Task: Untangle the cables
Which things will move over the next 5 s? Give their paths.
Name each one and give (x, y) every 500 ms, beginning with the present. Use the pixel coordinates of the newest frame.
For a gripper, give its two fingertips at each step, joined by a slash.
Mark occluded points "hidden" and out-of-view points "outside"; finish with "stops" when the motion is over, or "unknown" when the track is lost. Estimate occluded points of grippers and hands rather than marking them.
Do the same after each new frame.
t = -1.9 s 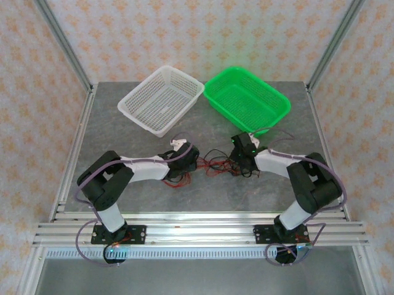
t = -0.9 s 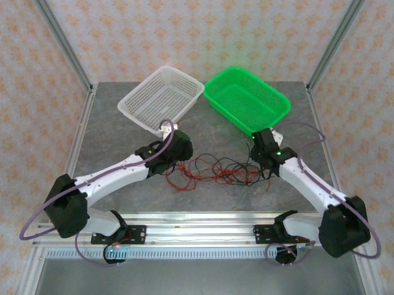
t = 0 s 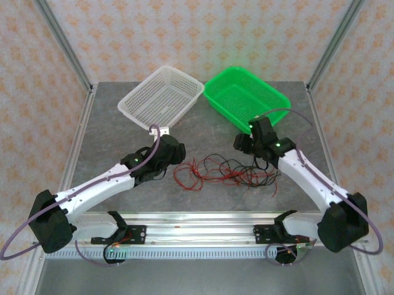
black cable: (233, 168) (233, 168) (233, 168) (233, 168) (232, 162) (231, 155) (228, 130) (229, 94) (246, 60) (243, 57) (235, 88)
robot's left gripper: (167, 149)/(180, 147) (164, 149)/(178, 147) (164, 149)/(177, 147) (164, 149)/(178, 147) (163, 150)/(177, 148) (163, 151)/(176, 150) (164, 153)/(177, 152) (167, 157)/(180, 156) (167, 157)/(180, 156) (149, 144)/(168, 144) (140, 149)/(157, 149)
robot's right gripper: (238, 142)/(248, 145) (225, 158)/(234, 158) (222, 159)/(230, 159) (220, 158)/(228, 158) (222, 162)/(227, 161) (227, 150)/(227, 150) (232, 112)/(232, 112) (240, 73)/(240, 73) (258, 41)/(258, 41) (253, 39)/(253, 39) (241, 71)/(242, 71)

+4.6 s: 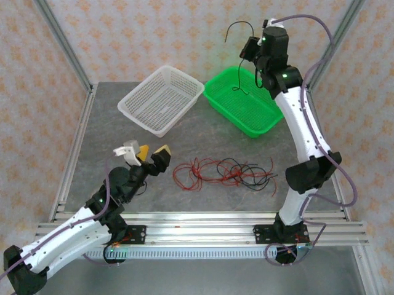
black cable: (241, 57) (234, 96) (239, 106) (246, 109) stops
red cable: (202, 173) (202, 173) (202, 173) (202, 173) (202, 173) (202, 173) (202, 173) (202, 173) (203, 171) (200, 159) (197, 153)
red cable: (226, 170) (226, 170) (226, 170) (226, 170) (226, 170) (226, 170) (226, 170) (226, 170) (226, 170) (224, 160) (223, 162)
red cable: (206, 171) (206, 171) (206, 171) (206, 171) (206, 171) (206, 171) (206, 171) (206, 171) (206, 170) (207, 160) (207, 162)
red cable: (198, 178) (198, 178) (198, 178) (198, 178) (198, 178) (198, 178) (198, 178) (198, 178) (199, 176) (201, 165) (201, 169)
black cable: (238, 171) (238, 171) (238, 171) (238, 171) (238, 171) (238, 171) (238, 171) (238, 171) (238, 171) (231, 165) (227, 166)
robot's left gripper: (148, 146)/(166, 146) (139, 147)/(157, 147) (147, 149)/(166, 149) (156, 155)/(173, 153) (159, 162)/(175, 158) (167, 161)/(182, 159) (186, 163)/(198, 164) (195, 160)/(203, 161) (198, 155)/(198, 155) (199, 129)/(199, 129) (197, 125)/(197, 125)
robot's right gripper: (251, 41)/(251, 41) (240, 80)/(241, 80) (248, 103)/(248, 103) (249, 104)/(255, 105) (253, 82)/(265, 86) (253, 105)/(267, 109) (255, 124)/(269, 128) (254, 127)/(267, 131) (246, 135)/(259, 139) (224, 149)/(234, 155) (199, 149)/(207, 154)

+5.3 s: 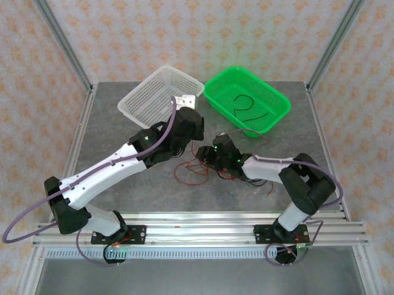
red cable: (195, 150) (190, 126) (171, 110) (157, 87) (157, 80) (154, 77) (166, 84) (166, 100) (166, 103) stops
robot's left gripper: (196, 116)/(196, 116) (184, 83)/(184, 83) (164, 54)/(164, 54) (148, 28)/(148, 28) outside (138, 2)/(138, 2) (150, 46)/(150, 46) (162, 73)/(162, 73) (168, 93)/(168, 93) (159, 96)/(172, 94) (156, 91)/(173, 90)
robot's right gripper: (198, 154)/(206, 159) (200, 156)/(209, 161) (200, 156)/(208, 160) (199, 156)/(208, 159) (201, 154)/(212, 157) (208, 148)/(221, 152) (212, 153)/(226, 157) (214, 154)/(228, 158) (217, 155)/(231, 159) (220, 159)/(235, 163) (223, 161)/(238, 165)

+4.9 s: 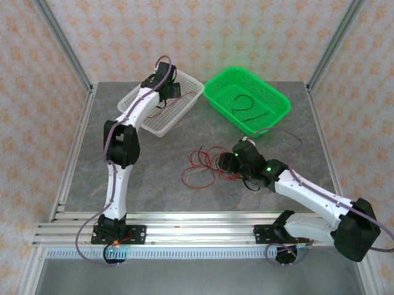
red cable: (222, 162) (222, 162) (222, 162) (222, 162) (222, 162) (222, 162) (222, 162) (221, 155) (219, 138) (213, 111) (195, 87)
red cable: (204, 162) (204, 162) (204, 162) (204, 162) (204, 162) (204, 162) (204, 162) (204, 159) (203, 154) stops
black cable: (223, 163) (223, 163) (223, 163) (223, 163) (223, 163) (223, 163) (223, 163) (223, 161) (224, 155) stops
robot's left gripper: (157, 92)/(174, 90) (154, 84)/(172, 82) (148, 116)/(164, 113) (143, 129)/(158, 124) (144, 130)/(159, 126) (144, 131)/(159, 127) (144, 131)/(159, 127) (144, 131)/(159, 127) (145, 136)/(159, 132) (155, 138)/(168, 136) (153, 139)/(166, 136)
robot's right gripper: (223, 160)/(238, 164) (221, 162)/(236, 165) (223, 157)/(231, 158) (226, 151)/(233, 152) (228, 149)/(230, 149) (226, 148)/(231, 149) (226, 150)/(230, 150) (228, 151)/(228, 151) (227, 117)/(227, 117) (224, 92)/(224, 92) (204, 65)/(204, 65)

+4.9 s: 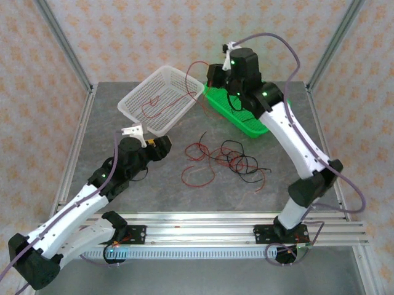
red cable: (199, 88) (179, 83) (163, 84) (158, 93) (162, 102) (166, 107) stops
robot's left gripper: (154, 140)/(168, 137) (142, 140)/(158, 137) (141, 146)/(158, 141) (140, 146)/(158, 141) (137, 141)/(155, 136) (143, 147)/(160, 141) (157, 161)/(174, 157) (188, 156)/(204, 156) (198, 151)/(208, 153) (201, 153)/(201, 153) (204, 136)/(204, 136)
robot's right gripper: (210, 70)/(210, 70) (181, 56)/(181, 56) (165, 64)/(165, 64) (160, 78)/(161, 78) (166, 92)/(171, 90) (169, 92)/(179, 88) (190, 87)/(203, 85) (220, 126)/(233, 125) (234, 137)/(248, 138) (237, 138)/(250, 140) (231, 146)/(243, 149)

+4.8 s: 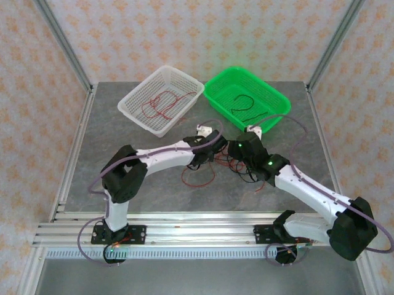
red cable: (205, 152) (207, 147) (210, 143) (209, 140) (209, 117) (184, 103) (170, 94) (163, 93) (163, 100) (164, 108) (163, 109)
robot's left gripper: (201, 149)/(201, 149) (206, 133)/(206, 133) (211, 132)/(211, 132) (212, 130)/(212, 130) (204, 111)/(204, 111) (180, 84)/(180, 84) (152, 64)/(152, 64) (150, 68)/(150, 68) (160, 84)/(160, 84) (158, 105)/(163, 105) (154, 103)/(170, 101)
robot's right gripper: (234, 144)/(246, 146) (227, 145)/(238, 148) (212, 142)/(222, 145) (206, 138)/(213, 140) (212, 144)/(215, 145) (208, 143)/(215, 145) (209, 133)/(222, 136) (218, 135)/(232, 137) (225, 142)/(239, 145) (235, 148)/(250, 153) (248, 154)/(264, 162)

